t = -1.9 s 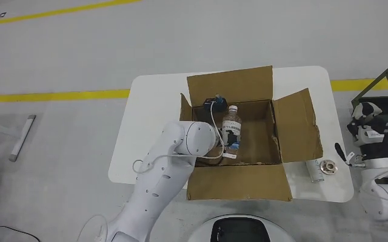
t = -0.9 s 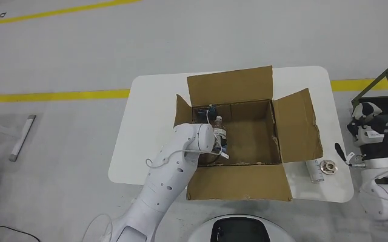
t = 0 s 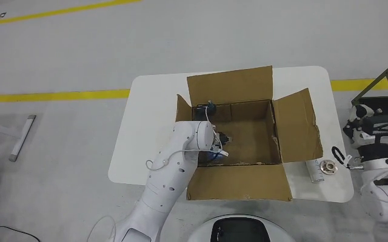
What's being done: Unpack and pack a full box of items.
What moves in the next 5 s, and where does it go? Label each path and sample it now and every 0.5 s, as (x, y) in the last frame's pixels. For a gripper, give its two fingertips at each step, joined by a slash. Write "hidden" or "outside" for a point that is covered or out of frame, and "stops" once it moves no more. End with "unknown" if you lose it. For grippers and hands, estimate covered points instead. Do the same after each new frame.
small white spray bottle: (313, 166) (313, 166) (313, 166) (313, 166) (313, 166) (313, 166) (312, 166) (312, 165) (329, 136) (343, 103) (286, 110)
robot's left gripper: (198, 139)/(233, 140) (195, 124)/(233, 136) (183, 115)/(223, 122) (162, 108)/(202, 111) (156, 108)/(197, 110) (155, 109)/(195, 109) stops
robot's right gripper: (352, 106)/(353, 105) (357, 127)/(358, 127) (353, 131)/(354, 131) (333, 157)/(334, 157) (317, 164)/(337, 160) (307, 165)/(326, 161) (303, 167)/(322, 162) (306, 165)/(316, 163) (314, 140)/(323, 141) (347, 96)/(352, 98) (271, 114)/(276, 114)

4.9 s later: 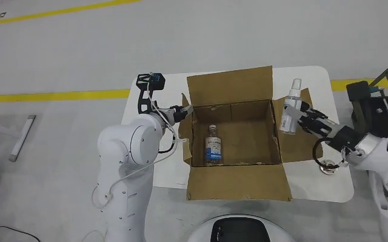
small white spray bottle: (291, 108) (264, 121) (241, 134) (234, 139) (231, 141) (229, 143) (234, 144) stops
robot's right gripper: (285, 108)/(289, 108) (258, 122)/(264, 121) (235, 135)/(242, 134) (228, 139)/(236, 139) (225, 141)/(233, 140) (223, 142)/(235, 140) (222, 136)/(237, 135) (310, 107)/(322, 108) (368, 148)/(368, 148) (337, 166)/(358, 163) (326, 167)/(346, 164)

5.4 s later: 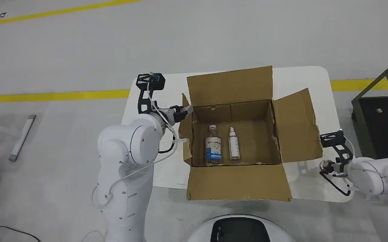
round metal flange: (328, 167) (328, 167) (328, 163) (333, 121) (292, 109) (255, 123) (245, 131) (244, 134) (243, 136) stops
robot's right gripper: (322, 168)/(341, 165) (322, 168)/(339, 166) (326, 166)/(331, 165) (336, 121)/(341, 122) (286, 102)/(289, 102) (247, 126)/(251, 124) (242, 132)/(247, 130) (238, 136)/(249, 133) (234, 121)/(242, 119) (335, 80)/(335, 80) (345, 116)/(345, 116)

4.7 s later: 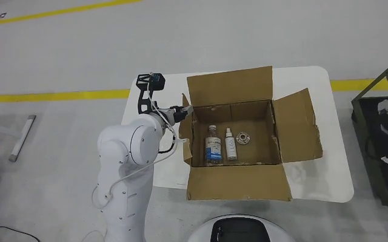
brown cardboard box: (238, 134) (233, 135) (230, 135) (230, 135) (230, 135) (231, 135) (232, 135) (232, 135) (231, 139) (231, 149) (225, 155)
clear bottle with blue and white label: (213, 145) (212, 145) (213, 145) (213, 145) (213, 145) (213, 145) (213, 145) (213, 145) (212, 145) (210, 148) (207, 151)
small white spray bottle: (230, 145) (229, 145) (228, 145) (227, 145) (227, 145) (227, 145) (227, 145) (227, 145) (226, 145) (224, 145) (219, 148)
round metal flange: (242, 138) (240, 139) (238, 139) (238, 139) (238, 139) (238, 139) (238, 139) (238, 139) (237, 138) (234, 138) (229, 142)
robot's left gripper: (154, 108)/(194, 108) (154, 108)/(194, 108) (154, 108)/(194, 108) (154, 108)/(194, 108) (143, 96)/(177, 96) (165, 119)/(166, 119) (197, 124)/(197, 124) (211, 133)/(212, 134) (212, 136)/(213, 136) (180, 128)/(209, 133) (157, 133)/(195, 140)
robot's right gripper: (381, 99)/(381, 100) (311, 113)/(311, 113) (265, 123)/(265, 123) (252, 131)/(252, 131) (255, 126)/(255, 126) (293, 94)/(294, 94) (300, 78)/(300, 78) (272, 72)/(272, 73) (258, 75)/(258, 75) (253, 84)/(253, 84) (250, 104)/(250, 104)

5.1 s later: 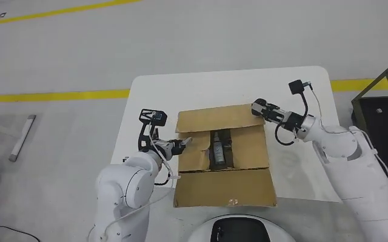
brown cardboard box: (224, 155) (224, 155) (224, 155) (224, 155) (224, 155) (225, 149) (226, 142) stops
robot's left gripper: (154, 134)/(193, 140) (152, 134)/(191, 140) (148, 139)/(182, 162) (147, 141)/(181, 165) (143, 170)/(171, 198) (165, 163)/(191, 199) (165, 140)/(197, 169) (160, 133)/(193, 155) (160, 133)/(193, 156) (130, 141)/(164, 154) (169, 169)/(169, 169)
robot's right gripper: (250, 105)/(250, 105) (246, 122)/(246, 122) (247, 120)/(247, 120) (246, 120)/(247, 120) (246, 122)/(246, 122) (246, 121)/(246, 121) (252, 111)/(252, 110) (264, 103)/(264, 103) (243, 125)/(244, 125) (279, 96)/(279, 96) (290, 116)/(290, 116)

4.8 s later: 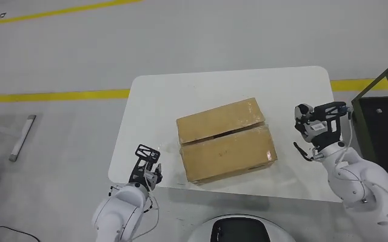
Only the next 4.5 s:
brown cardboard box: (226, 142) (226, 142) (236, 140) (249, 140) (255, 141) stops
robot's left gripper: (151, 161)/(161, 165) (181, 168)/(181, 168) (196, 162)/(197, 162) (202, 151)/(206, 153) (180, 141)/(210, 167) (169, 138)/(202, 163) (167, 138)/(200, 162) (171, 138)/(201, 161) (176, 138)/(205, 161) (180, 135)/(211, 154)
robot's right gripper: (294, 107)/(295, 107) (280, 129)/(280, 129) (277, 138)/(277, 138) (293, 143)/(294, 142) (314, 128)/(340, 126) (287, 111)/(288, 111) (250, 120)/(250, 120) (250, 122)/(250, 122) (250, 123)/(250, 123) (247, 124)/(247, 124)

